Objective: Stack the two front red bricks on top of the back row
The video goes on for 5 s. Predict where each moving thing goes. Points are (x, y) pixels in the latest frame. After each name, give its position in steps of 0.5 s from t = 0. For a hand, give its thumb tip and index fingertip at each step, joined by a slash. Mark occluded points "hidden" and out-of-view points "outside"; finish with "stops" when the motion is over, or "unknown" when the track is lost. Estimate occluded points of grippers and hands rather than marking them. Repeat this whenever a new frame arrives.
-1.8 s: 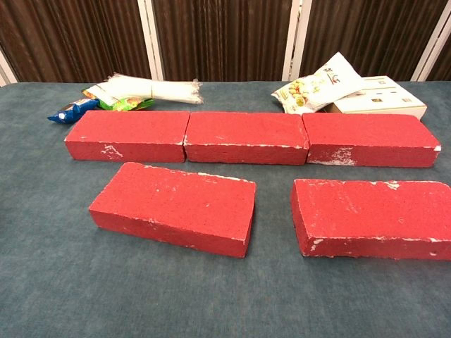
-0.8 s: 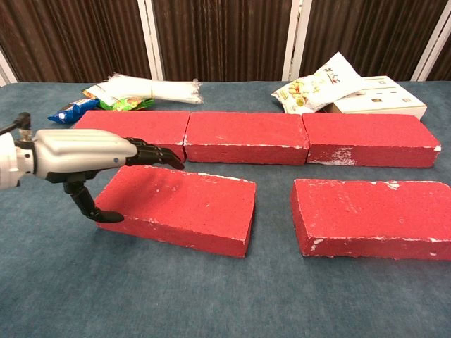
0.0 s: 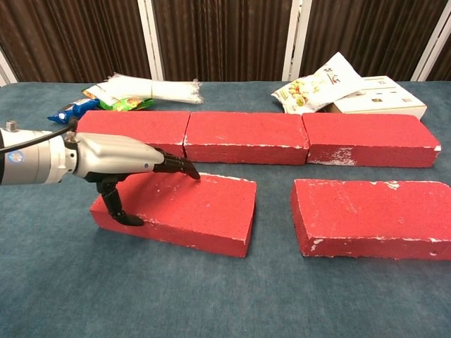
red brick: (176, 208) (175, 204) (174, 203) (170, 174) (166, 107) (186, 102) (196, 110) (197, 113) (196, 116) (192, 116) (192, 115)
left robot hand: (142, 223)/(199, 178) (142, 220)/(196, 175) (142, 218)/(196, 173) (135, 192)/(189, 137) (142, 127)/(178, 75) (168, 117)/(194, 73) (177, 122)/(206, 81) (176, 124)/(206, 85) (176, 126)/(207, 89) (173, 125)/(204, 89) (173, 124)/(204, 88)

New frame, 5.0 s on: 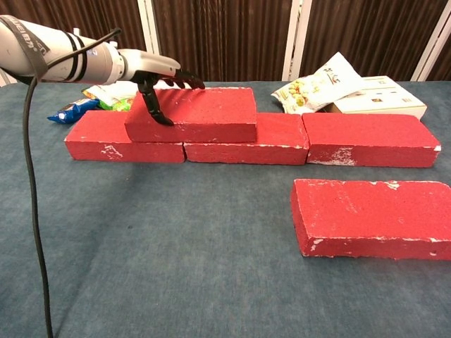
red brick: (384, 218) (384, 218) (384, 218) (384, 218) (384, 218) (381, 216) (383, 200) (384, 150) (365, 92) (339, 100) (328, 113)
left robot hand: (173, 124)/(204, 88) (173, 123)/(205, 87) (123, 130)/(162, 79) (33, 125)/(35, 108) (4, 120)/(1, 108) outside outside (4, 130)/(0, 109) outside outside outside
right robot hand: outside outside outside (429, 233)/(373, 146) (399, 248)/(346, 168) (367, 250)/(323, 176) (360, 230)/(324, 159) (358, 176)/(328, 110) (343, 116)/(314, 59) (320, 121)/(294, 72) (310, 133)/(283, 86)

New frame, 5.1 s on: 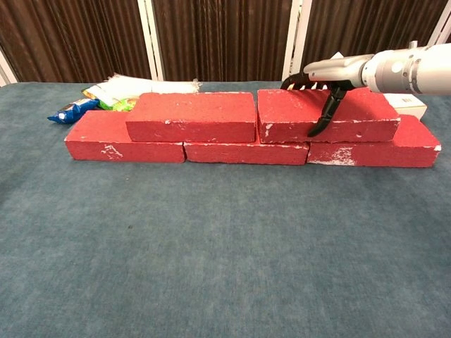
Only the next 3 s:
robot's right hand: (313, 119) (307, 120) (304, 118) (300, 113) (299, 107) (336, 88) outside

